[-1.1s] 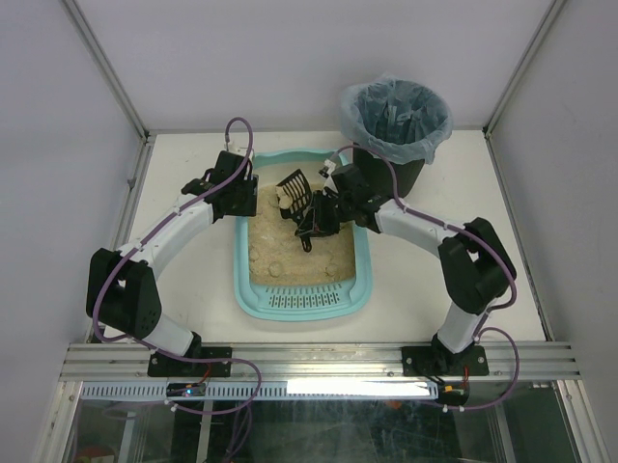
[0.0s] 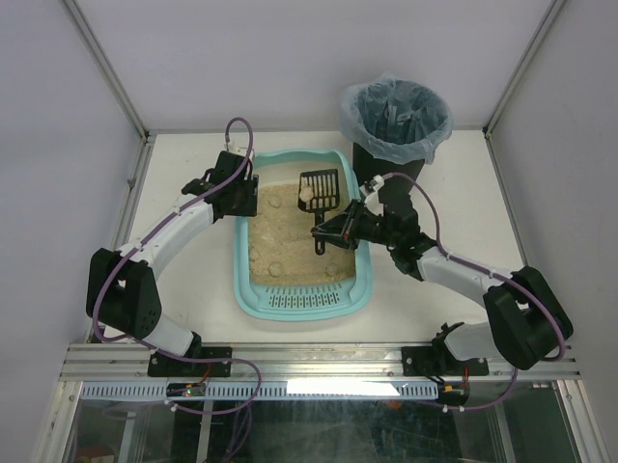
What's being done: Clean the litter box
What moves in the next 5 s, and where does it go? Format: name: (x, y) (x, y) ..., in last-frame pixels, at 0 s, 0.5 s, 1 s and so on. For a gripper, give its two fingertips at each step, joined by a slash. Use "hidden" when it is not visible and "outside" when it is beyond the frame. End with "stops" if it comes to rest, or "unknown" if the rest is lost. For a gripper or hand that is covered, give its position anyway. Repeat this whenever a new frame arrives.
black slotted litter scoop: (320, 203) (317, 206) (312, 202) (317, 198) (306, 206) (318, 190) (342, 147) (393, 111) (421, 101) (427, 97) hidden
beige litter clump: (306, 195) (304, 196) (300, 193) (304, 196) (305, 193) (313, 179) (333, 142) (378, 111) (407, 105) (418, 106) hidden
robot's right gripper: (311, 231)/(312, 233) (310, 232)/(310, 234) (308, 230)/(308, 232) (307, 231)/(308, 232) (304, 234)/(304, 236) (307, 234)/(308, 236) (321, 191)/(321, 193) (390, 122)/(390, 125) (401, 133)/(402, 135) (418, 133)/(421, 135) (411, 139)/(414, 139)

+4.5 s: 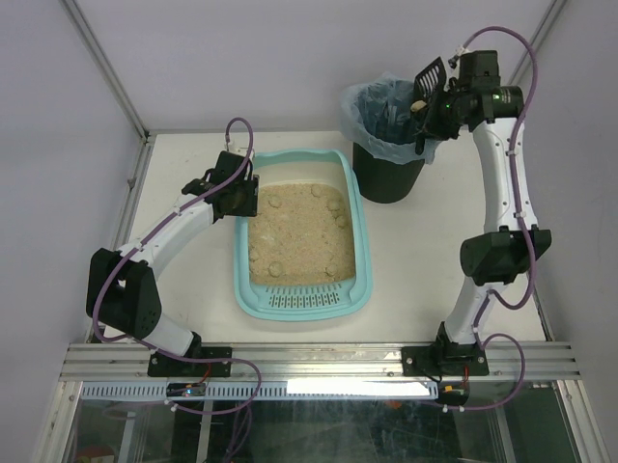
black slotted litter scoop: (428, 96) hidden hidden hidden hidden (359, 160) (340, 205) (328, 241) (320, 256) (317, 268) (317, 267)
robot's left gripper: (241, 209)/(254, 210) (241, 209)/(254, 210) (241, 209)/(254, 210) (241, 209)/(254, 210) (237, 208)/(253, 209) (233, 206)/(253, 207) (220, 200)/(245, 200) stops
robot's right gripper: (417, 134)/(420, 135) (412, 139)/(415, 139) (414, 138)/(418, 137) (419, 134)/(422, 132) (409, 148)/(413, 148) (357, 208)/(360, 208) (348, 254)/(351, 254) (331, 277)/(333, 277) (326, 285)/(331, 285) (334, 276)/(343, 276) (355, 248)/(369, 245)

